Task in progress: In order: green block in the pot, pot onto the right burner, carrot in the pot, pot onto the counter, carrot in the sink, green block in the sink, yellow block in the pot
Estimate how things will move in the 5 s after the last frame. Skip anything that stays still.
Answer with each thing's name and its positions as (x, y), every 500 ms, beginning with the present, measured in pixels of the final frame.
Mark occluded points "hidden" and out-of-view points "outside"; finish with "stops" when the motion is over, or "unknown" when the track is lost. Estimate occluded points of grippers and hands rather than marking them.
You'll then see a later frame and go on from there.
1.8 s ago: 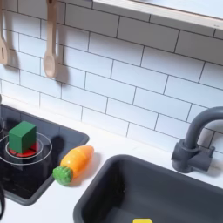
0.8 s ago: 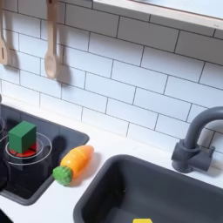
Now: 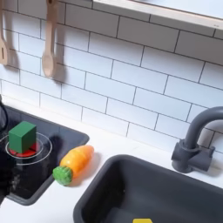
gripper: outside outside outside outside outside outside (4, 118) (8, 119) (13, 124) (19, 131) (23, 137)

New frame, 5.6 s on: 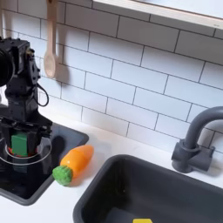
green block: (22, 141) (18, 134) (7, 123) hidden hidden hidden hidden hidden hidden hidden hidden
gripper: (22, 139) (18, 131) (9, 118) outside outside outside outside outside outside outside outside

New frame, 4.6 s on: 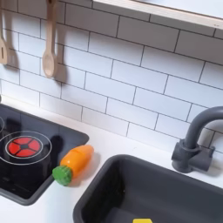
steel pot: hidden hidden (0, 109) (1, 117) (3, 124) (4, 128) (4, 128) stops
gripper: outside outside outside outside outside outside outside outside outside (18, 123) (36, 135)

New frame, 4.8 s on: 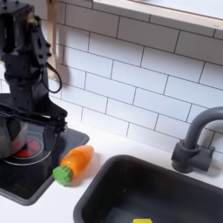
toy carrot: (74, 164) (74, 164) (74, 164) (74, 164) (74, 164) (72, 164) (69, 164) (69, 164) (66, 150) (50, 131) (22, 109)
gripper: (29, 131) (48, 138) (65, 146) (69, 147) (69, 152) (68, 161) (68, 165) (68, 164) (70, 151) (51, 129) (25, 108)

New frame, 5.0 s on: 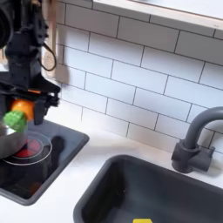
steel pot: (6, 129) (6, 129) (6, 129) (6, 129) (6, 129) (6, 129) (9, 132) (15, 139) (19, 150) (24, 158) (28, 163)
toy carrot: (22, 109) (4, 102) (1, 105) (0, 110) hidden hidden (2, 133) (6, 142) (13, 155) (21, 165) (26, 170)
gripper: (25, 108) (1, 97) outside outside outside outside outside (6, 136) (16, 147) (26, 160) (31, 166)

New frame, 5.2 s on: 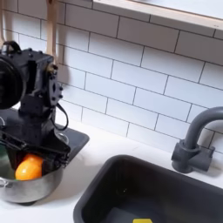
toy carrot: (28, 171) (34, 152) (56, 145) (98, 159) (126, 172) (143, 170) (148, 181) (146, 206) (146, 211) stops
gripper: (32, 164) (35, 139) (58, 132) (102, 145) (131, 163) (148, 160) (154, 158) (149, 158) (105, 133) (63, 127) (41, 122)

